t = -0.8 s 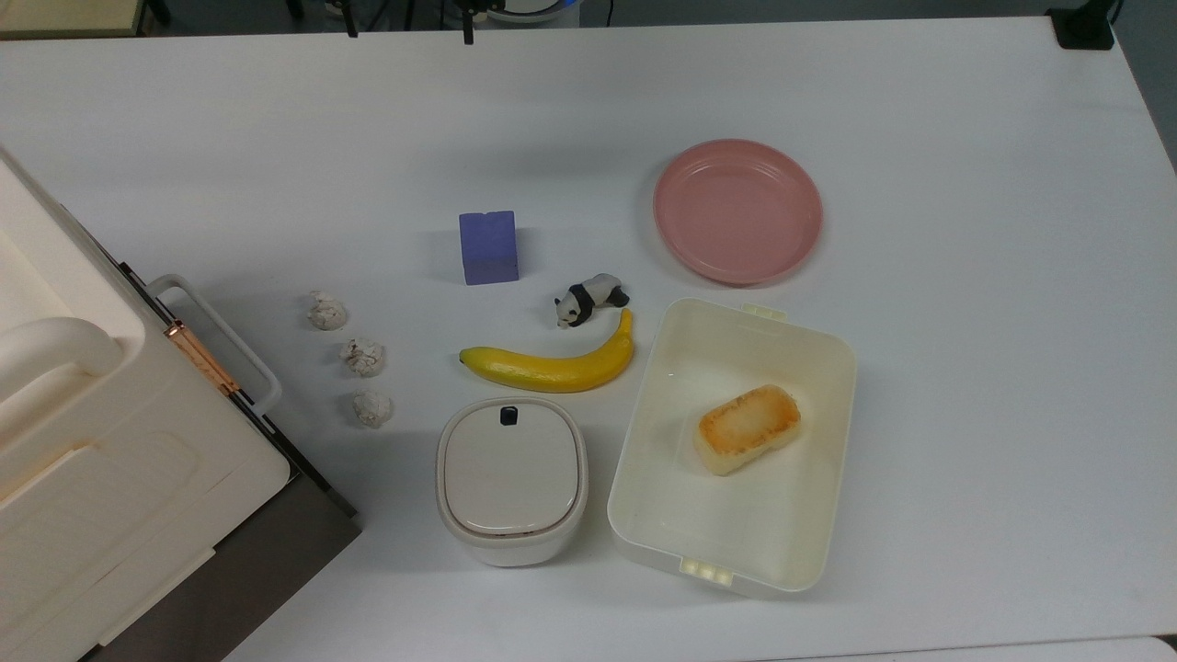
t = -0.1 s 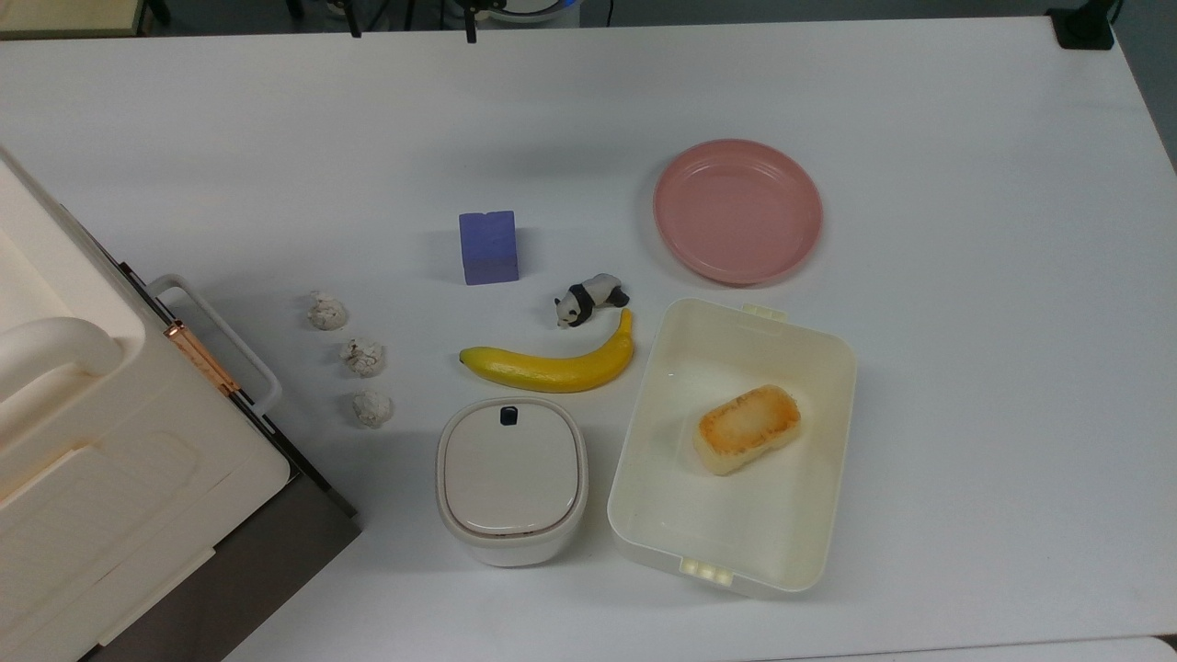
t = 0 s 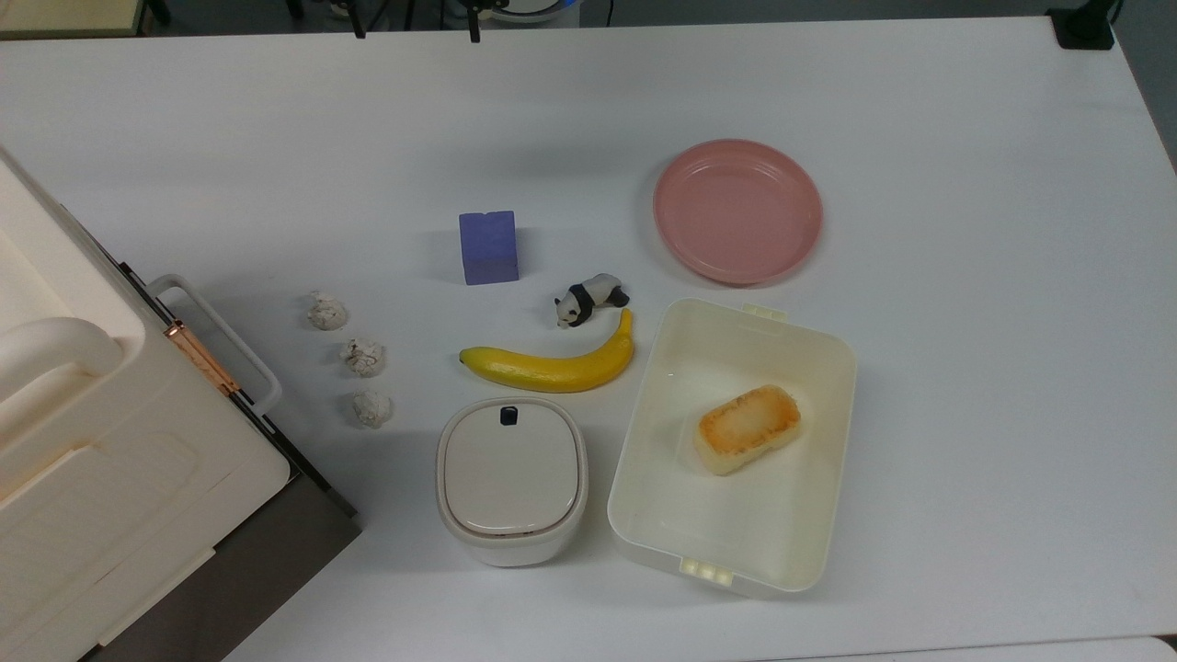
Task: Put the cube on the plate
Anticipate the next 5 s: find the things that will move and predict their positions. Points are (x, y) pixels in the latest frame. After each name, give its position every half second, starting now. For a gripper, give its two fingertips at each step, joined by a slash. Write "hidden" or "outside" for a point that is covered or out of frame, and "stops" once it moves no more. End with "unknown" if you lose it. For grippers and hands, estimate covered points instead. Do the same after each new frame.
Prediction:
purple cube: (489, 246) (489, 246) (489, 246) (489, 246) (489, 246) (495, 254) (471, 262) (457, 265) (456, 265) (448, 270) (550, 211)
gripper: (369, 29)/(472, 35) (370, 30)/(473, 36) (394, 76)/(493, 77) (410, 137)/(500, 134) (436, 212)/(517, 206) (479, 250)/(531, 244) (502, 246)/(504, 246) (446, 230)/(511, 225) (412, 235)/(490, 230) (419, 251)/(471, 249) (479, 200)/(529, 196)

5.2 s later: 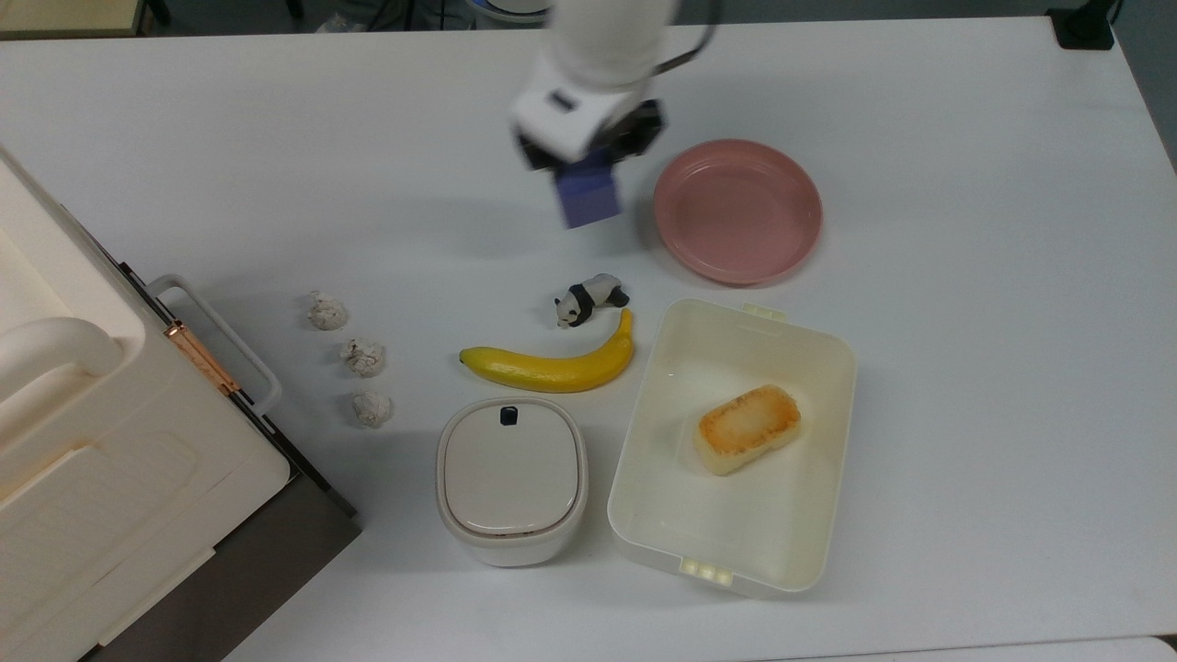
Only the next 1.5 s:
purple cube: (587, 189) (704, 200) (753, 212) (760, 215)
gripper: (550, 175)/(597, 169) (705, 177)/(749, 175) (704, 174)/(781, 171) (523, 138)/(616, 151)

